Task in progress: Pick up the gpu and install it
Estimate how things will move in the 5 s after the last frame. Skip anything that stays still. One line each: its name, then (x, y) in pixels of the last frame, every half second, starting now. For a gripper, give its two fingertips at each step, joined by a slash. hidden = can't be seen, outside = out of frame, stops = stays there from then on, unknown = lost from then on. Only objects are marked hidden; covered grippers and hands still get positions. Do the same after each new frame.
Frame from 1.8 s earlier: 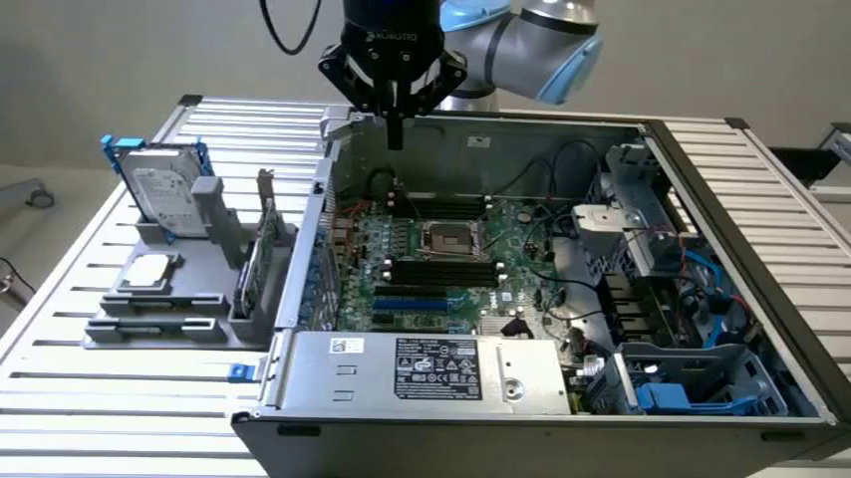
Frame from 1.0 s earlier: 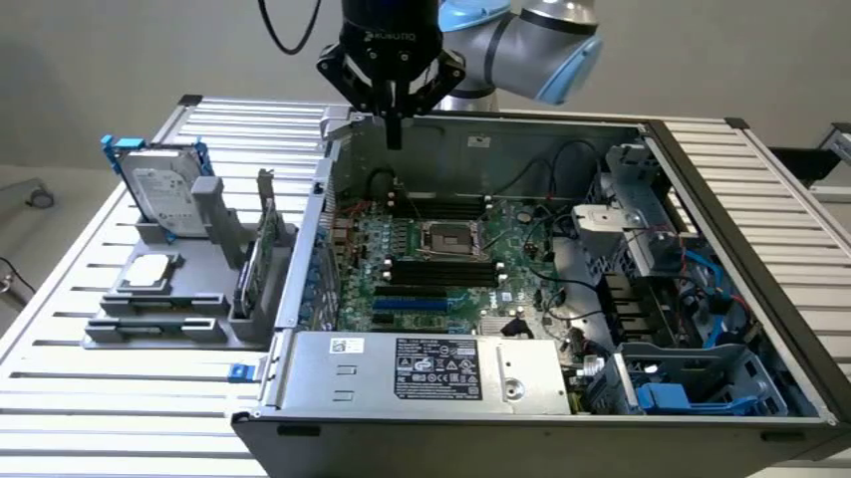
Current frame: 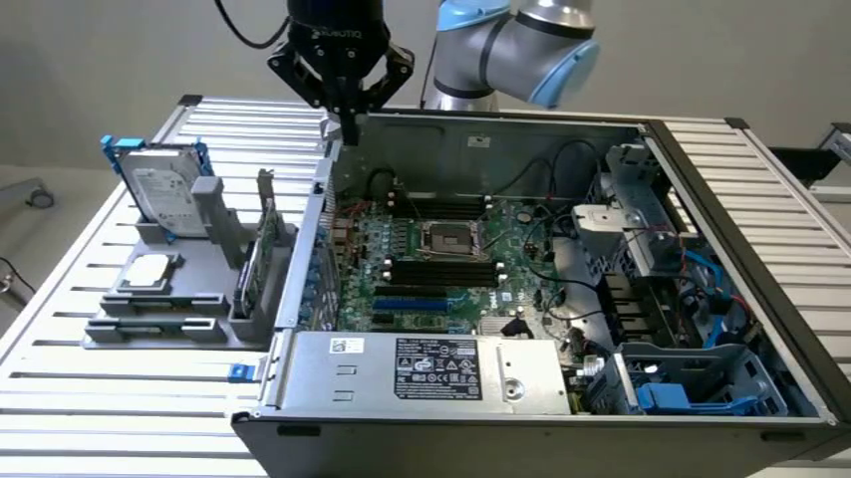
gripper: (353, 140)/(352, 140) (331, 141)/(330, 141) (308, 142)/(308, 142) (287, 146)/(286, 146) (266, 152)/(265, 152) (255, 159)/(254, 159) (249, 166)/(249, 166) (246, 171)/(246, 171) stops

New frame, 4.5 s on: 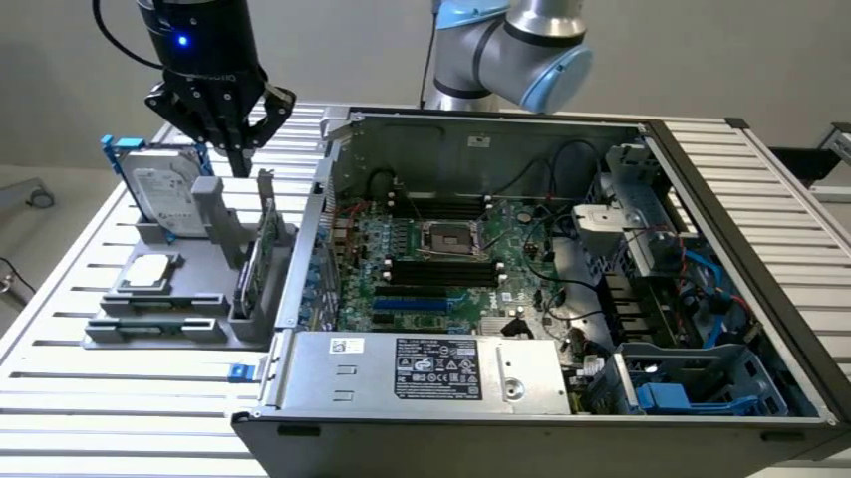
gripper: (244, 173)/(243, 173) (244, 173)/(243, 173) (248, 173)/(239, 173) (257, 174)/(230, 172) (257, 182)/(225, 181) (256, 194)/(224, 193) (255, 206)/(223, 205) (255, 217)/(224, 216) (256, 223)/(225, 223) (258, 229)/(227, 230) (259, 235)/(228, 236)

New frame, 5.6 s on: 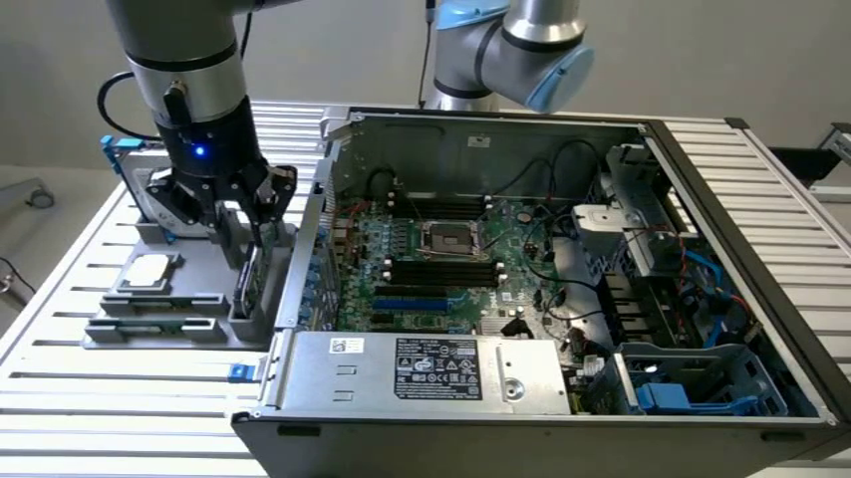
graphics card: (259, 254) (259, 254) (259, 254) (259, 254) (259, 254) (259, 254) (258, 255) (255, 256) (253, 254) (250, 247) (245, 236)
gripper: (260, 241)/(229, 243) (262, 246)/(232, 247) (264, 249)/(235, 250) (267, 250)/(238, 252) (269, 253)/(241, 254) (268, 256)/(240, 257) (265, 257)/(244, 257) (262, 257)/(247, 257) (260, 252)/(245, 252) (257, 242)/(241, 242) (252, 229)/(236, 229)

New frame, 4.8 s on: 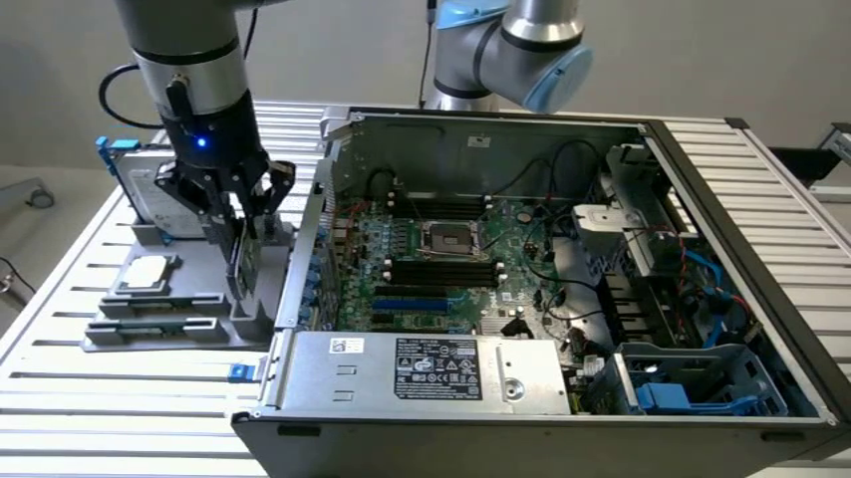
graphics card: (247, 242) (242, 229) (238, 215) (237, 203) (239, 191) (251, 177) (266, 165) (287, 159) (310, 157) (336, 159) (364, 162)
gripper: (254, 234)/(239, 235) (249, 220)/(233, 221) (244, 205)/(228, 206) (244, 190)/(227, 190) (247, 173)/(230, 173) (257, 156)/(238, 156) (274, 140)/(255, 139) (295, 136)/(276, 135) (320, 139)/(300, 139) (345, 140)/(326, 140) (370, 141)/(352, 141)

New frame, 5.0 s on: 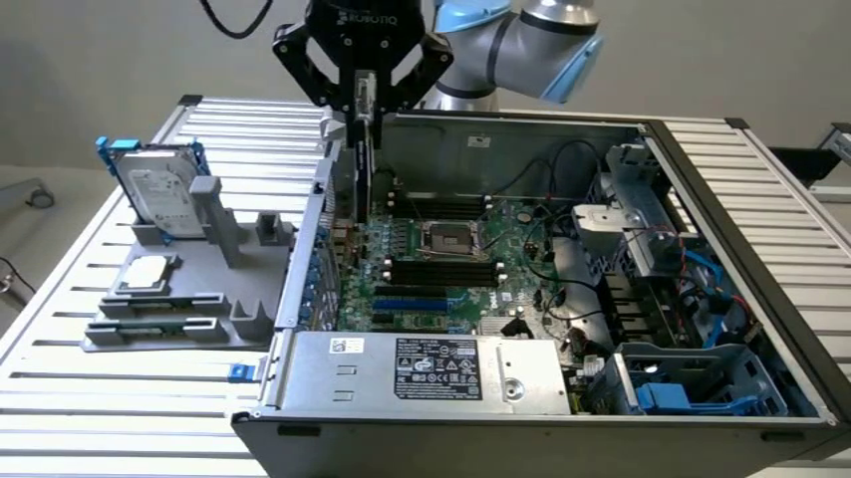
graphics card: (364, 162) (390, 167) (410, 172) (423, 179) (435, 185) (447, 191) (451, 193) (454, 193) stops
gripper: (370, 141)/(352, 141) (395, 146)/(377, 146) (417, 154)/(399, 153) (427, 161)/(410, 161) (437, 168)/(420, 167) (451, 175)/(434, 175) (463, 180)/(446, 179) stops

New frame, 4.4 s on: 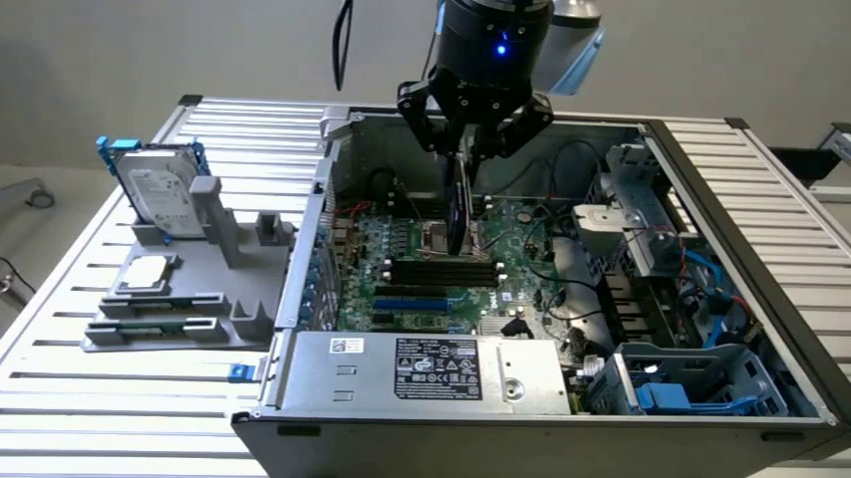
gripper: (464, 179)/(447, 178) (464, 179)/(447, 178) (465, 181)/(448, 180) (466, 183)/(450, 183) (466, 185)/(450, 187) (465, 187)/(449, 190) (463, 189)/(449, 192) (462, 190)/(448, 195) stops

